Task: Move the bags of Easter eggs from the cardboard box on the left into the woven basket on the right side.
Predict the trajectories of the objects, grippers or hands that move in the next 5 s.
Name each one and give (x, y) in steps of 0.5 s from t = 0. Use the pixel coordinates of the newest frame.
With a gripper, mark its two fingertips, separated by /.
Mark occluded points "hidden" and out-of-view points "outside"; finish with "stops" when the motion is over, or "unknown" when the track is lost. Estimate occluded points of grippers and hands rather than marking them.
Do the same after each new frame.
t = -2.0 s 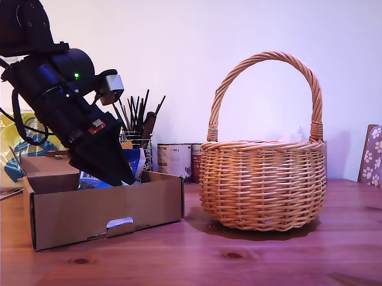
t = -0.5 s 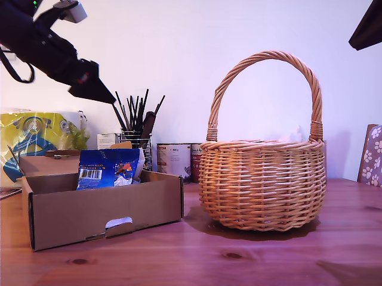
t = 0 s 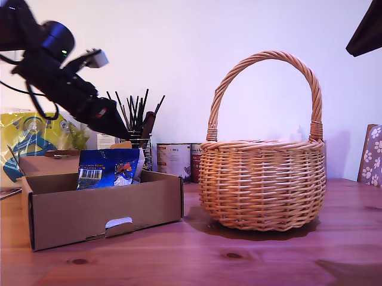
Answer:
blue and green bag of Easter eggs: (110, 185) (110, 185) (108, 187) (105, 186) (103, 185) (101, 185) (100, 185) (101, 184) (101, 184) (101, 187) (101, 190)
robot's left gripper: (115, 131)/(128, 137) (108, 157)/(120, 157) (103, 170)/(115, 169) (111, 182)/(116, 182) (109, 170)/(109, 170) (105, 123)/(105, 123) (72, 138)/(82, 138) (74, 157)/(96, 158) (90, 175)/(111, 165) (102, 215)/(122, 209) (112, 211)/(114, 211)

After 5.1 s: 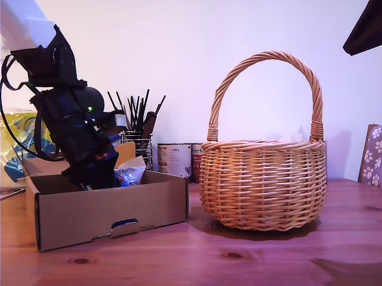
blue and green bag of Easter eggs: (101, 191) (112, 163) (124, 128) (178, 106) (225, 116) (257, 137) (251, 141) (247, 135) stops
woven basket: (263, 167) (263, 167) (263, 167) (263, 167) (263, 167) (270, 165) stops
robot's left gripper: (113, 210)/(114, 209) (106, 163)/(107, 162) (120, 124)/(121, 123) (170, 98)/(170, 97) (221, 106)/(221, 106) (254, 126)/(254, 125) (246, 140)/(256, 132) (200, 84)/(218, 72) (106, 110)/(120, 109) (117, 127)/(126, 139) (112, 160)/(119, 175)
robot's right gripper: (345, 51)/(346, 51) (345, 51)/(346, 51) (345, 51)/(346, 51) (346, 52)/(347, 53) (349, 56)/(350, 57) (351, 59)/(352, 59) (351, 59)/(352, 59) (350, 57)/(351, 58) (349, 55)/(349, 56) (346, 52)/(346, 52) (346, 52)/(346, 52)

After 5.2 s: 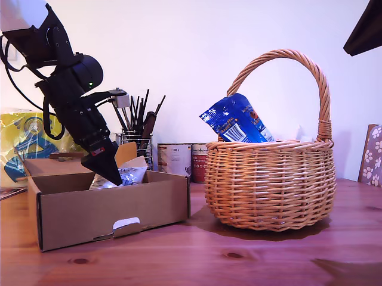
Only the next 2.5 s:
cardboard box: (109, 201) (113, 202) (117, 201) stops
robot's left gripper: (114, 169)/(121, 184) (118, 170)/(127, 184) (136, 166)/(145, 183) (126, 176)/(135, 188) (125, 195)/(134, 205) (123, 197)/(127, 201)

